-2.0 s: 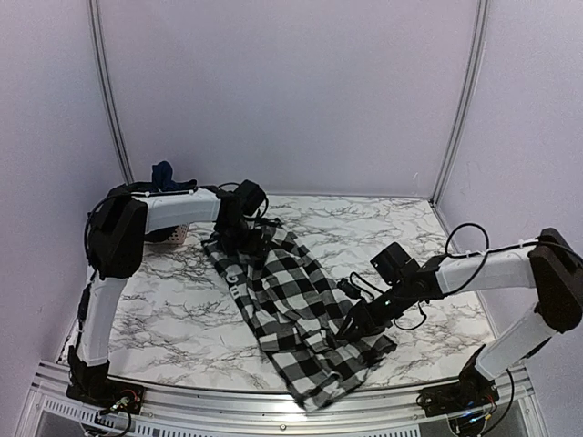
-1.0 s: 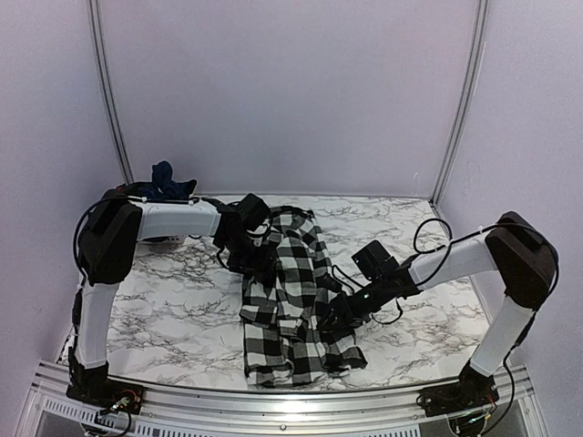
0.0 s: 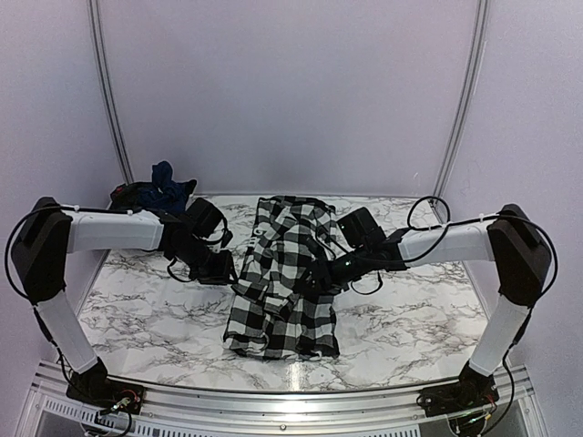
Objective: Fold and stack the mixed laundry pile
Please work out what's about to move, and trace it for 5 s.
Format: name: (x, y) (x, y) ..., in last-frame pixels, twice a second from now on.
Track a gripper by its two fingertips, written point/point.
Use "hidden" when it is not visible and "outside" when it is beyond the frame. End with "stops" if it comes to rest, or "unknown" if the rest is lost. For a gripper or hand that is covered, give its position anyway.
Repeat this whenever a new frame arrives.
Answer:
black and white checkered shirt: (286, 280) (293, 282) (297, 283) (297, 283) (297, 283) (297, 283) (297, 283) (297, 283) (297, 283) (298, 290) (299, 294)
robot's left gripper: (227, 283)/(237, 282) (254, 296)/(262, 297) (257, 299)/(269, 303) (255, 295)/(265, 309) (270, 300)/(277, 314) (281, 307)/(281, 307) (278, 299)/(288, 311) (225, 294)/(254, 296) (233, 335)/(249, 329) (254, 356)/(258, 355) (260, 373)/(270, 369)
robot's right gripper: (293, 291)/(302, 293) (310, 301)/(319, 304) (312, 319)/(321, 321) (320, 292)/(329, 296) (331, 318)/(340, 323) (326, 320)/(335, 324) (327, 319)/(337, 323) (349, 325)/(363, 330) (339, 334)/(348, 338) (345, 356)/(345, 356) (348, 362)/(352, 364)

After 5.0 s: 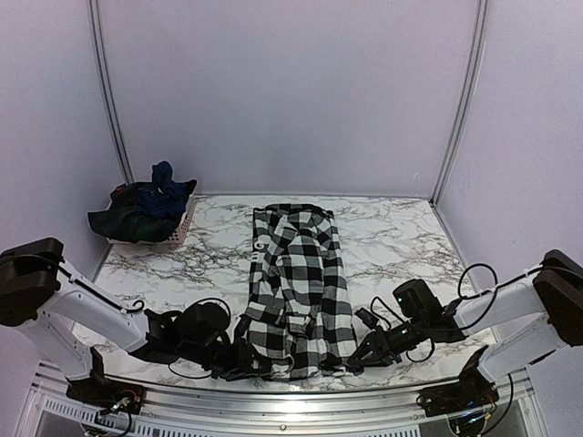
black and white checkered shirt: (299, 294) (300, 293) (299, 267) (298, 256) (299, 250) (298, 249) (298, 250) (297, 252) (300, 284) stops
robot's left gripper: (261, 374)/(270, 371) (268, 361)/(268, 361) (274, 287)/(274, 287) (270, 233)/(270, 233) (267, 243)/(268, 242) (247, 220)/(261, 210) (274, 240)/(284, 234) (275, 258)/(284, 252) (248, 263)/(274, 263) (250, 295)/(266, 333) (279, 303)/(284, 336)
robot's right gripper: (349, 363)/(352, 365) (350, 354)/(350, 354) (337, 292)/(337, 292) (329, 238)/(329, 238) (328, 239)/(330, 242) (344, 205)/(348, 211) (309, 232)/(311, 233) (309, 252)/(312, 255) (320, 265)/(324, 269) (300, 260)/(305, 263) (295, 282)/(299, 284)

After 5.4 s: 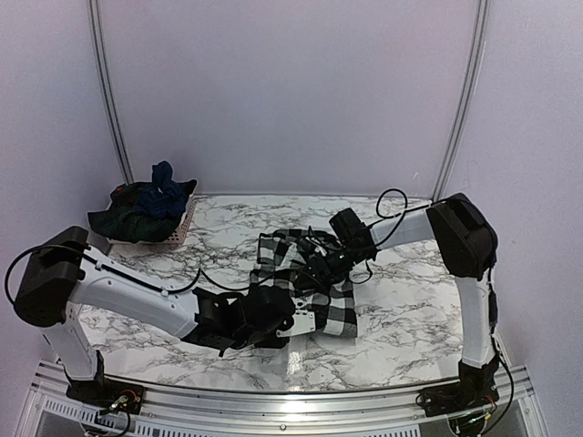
black and white checkered shirt: (302, 285) (308, 305) (307, 315) (306, 325) (307, 317) (305, 304) (297, 292) stops
robot's left gripper: (289, 316)/(289, 317) (288, 335)/(288, 336) (292, 316)/(292, 317) (294, 339)/(294, 340) (298, 290)/(298, 291) (292, 275)/(292, 276) (276, 263)/(278, 270) (236, 203)/(260, 209) (222, 273)/(244, 260) (254, 273)/(271, 262) (255, 274)/(259, 271)
robot's right gripper: (295, 286)/(299, 288) (288, 278)/(291, 279) (283, 345)/(286, 345) (282, 271)/(286, 270) (293, 288)/(297, 288) (293, 283)/(299, 284) (338, 229)/(347, 235) (341, 244)/(349, 252) (325, 256)/(331, 262) (328, 269)/(329, 270) (322, 261)/(322, 262)

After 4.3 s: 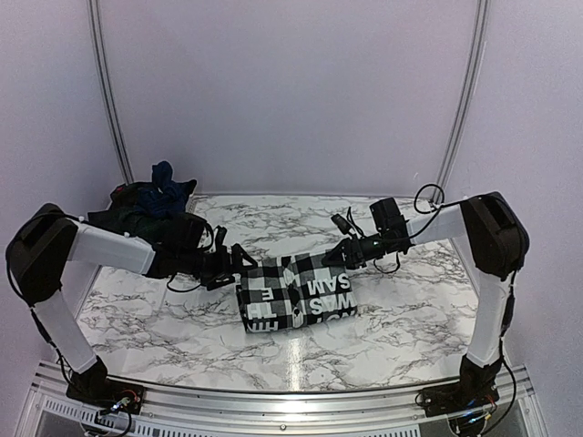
black and white checkered shirt: (297, 293) (296, 295) (295, 297) (296, 296) (298, 293) (300, 290) (300, 289) (300, 288) (300, 288) (305, 283) (305, 283)
robot's left gripper: (235, 279)/(256, 265) (264, 273)/(274, 266) (255, 278)/(255, 278) (267, 272)/(268, 272) (265, 263)/(265, 262) (260, 277)/(260, 276) (262, 272)/(263, 272) (231, 236)/(255, 228) (273, 254)/(294, 244) (257, 259)/(278, 247) (290, 282)/(310, 272)
robot's right gripper: (324, 262)/(325, 264) (327, 265)/(327, 266) (318, 276)/(318, 276) (327, 292)/(327, 292) (324, 264)/(325, 264) (321, 260)/(321, 260) (332, 277)/(333, 278) (348, 217)/(362, 224) (303, 243)/(310, 254) (318, 242)/(324, 256) (314, 269)/(318, 285)

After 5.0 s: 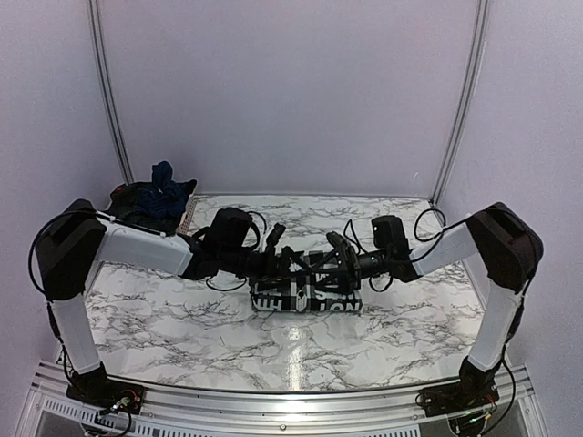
black and white checkered shirt: (305, 283) (304, 282) (304, 282) (303, 281) (303, 281) (303, 281) (306, 281) (308, 282) (310, 283) (326, 281) (381, 268)
robot's left gripper: (290, 282)/(310, 272) (266, 292)/(282, 277) (283, 259)/(300, 245) (251, 239)/(277, 235) (272, 197)/(302, 215) (335, 288)/(341, 317) (343, 305)/(343, 305) (349, 296)/(349, 296) (348, 301)/(348, 301) (332, 266)/(349, 300) (285, 245)/(315, 268)
robot's right gripper: (314, 269)/(318, 285) (332, 267)/(332, 285) (322, 247)/(324, 264) (328, 212)/(337, 224) (375, 204)/(395, 209) (374, 274)/(389, 289) (368, 283)/(378, 302) (354, 276)/(360, 299) (341, 275)/(343, 292) (342, 275)/(342, 275) (405, 260)/(405, 260)

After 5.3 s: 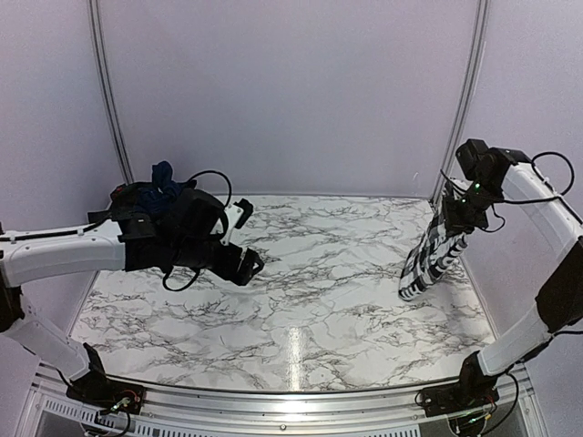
black and white checkered shirt: (433, 249) (378, 262) (332, 273) (320, 278) (314, 284) (293, 291) (254, 295) (182, 293) (145, 285) (130, 285) (129, 285)
robot's left gripper: (232, 250)/(263, 267) (198, 251)/(229, 264) (198, 258)/(228, 265) (276, 266)/(305, 271) (260, 283)/(290, 281) (271, 261)/(306, 265) (286, 288)/(320, 294) (164, 292)/(196, 298) (141, 279)/(169, 290) (109, 272)/(138, 283) (82, 180)/(118, 176)
robot's right gripper: (447, 234)/(447, 234) (331, 263)/(331, 263) (239, 267)/(271, 267) (330, 241)/(346, 247) (327, 286)/(339, 292) (347, 232)/(357, 239) (359, 252)/(372, 258) (359, 257)/(371, 264) (358, 256)/(369, 264) (354, 250)/(365, 258) (353, 243)/(366, 253)

